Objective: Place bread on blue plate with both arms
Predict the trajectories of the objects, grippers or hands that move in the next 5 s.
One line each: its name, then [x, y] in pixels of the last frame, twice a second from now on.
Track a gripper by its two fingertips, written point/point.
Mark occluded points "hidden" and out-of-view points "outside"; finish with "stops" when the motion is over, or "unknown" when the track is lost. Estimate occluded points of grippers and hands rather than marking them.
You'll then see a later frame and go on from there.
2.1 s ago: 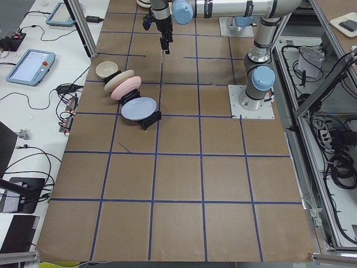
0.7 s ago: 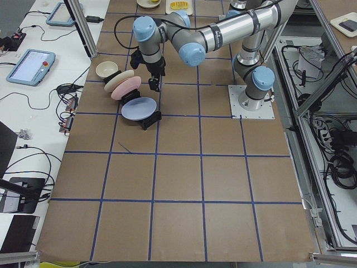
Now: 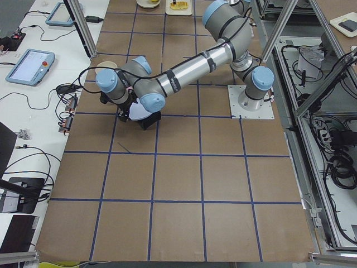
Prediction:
blue plate: [139, 108] [139, 108] hidden hidden hidden hidden [160, 56] [165, 47] [170, 38] [175, 37] [177, 44]
yellow bread: [179, 5] [179, 5] hidden hidden hidden hidden hidden hidden hidden [151, 4] [153, 11]
left gripper: [125, 121]/[121, 118] [123, 125]/[119, 121] [123, 124]/[119, 121] [123, 120]/[120, 117] [124, 116]/[121, 113] [139, 92]/[136, 90] [154, 69]/[151, 66] [164, 57]/[161, 55] [173, 46]/[171, 44] [175, 43]/[174, 41] [168, 52]/[166, 49]

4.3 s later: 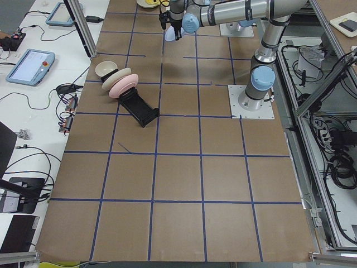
blue plate: [173, 33] [176, 41] [178, 48] stops
yellow bread: [151, 1] [152, 8] [154, 15] [161, 26] [169, 38] [173, 41] [176, 44] [177, 46] stops
left gripper: [178, 40]/[177, 37] [171, 48]/[169, 46] [163, 56]/[162, 54] [161, 57]/[159, 55] [160, 56]/[158, 54] [162, 56]/[161, 53] [164, 55]/[163, 53] stops
right gripper: outside outside [154, 18]/[153, 15] [160, 27]/[158, 24] [168, 40]/[166, 36] [172, 43]/[169, 39] [176, 46]/[173, 42] [176, 45]/[173, 42] [174, 42]/[171, 39] [171, 37]/[168, 34] outside

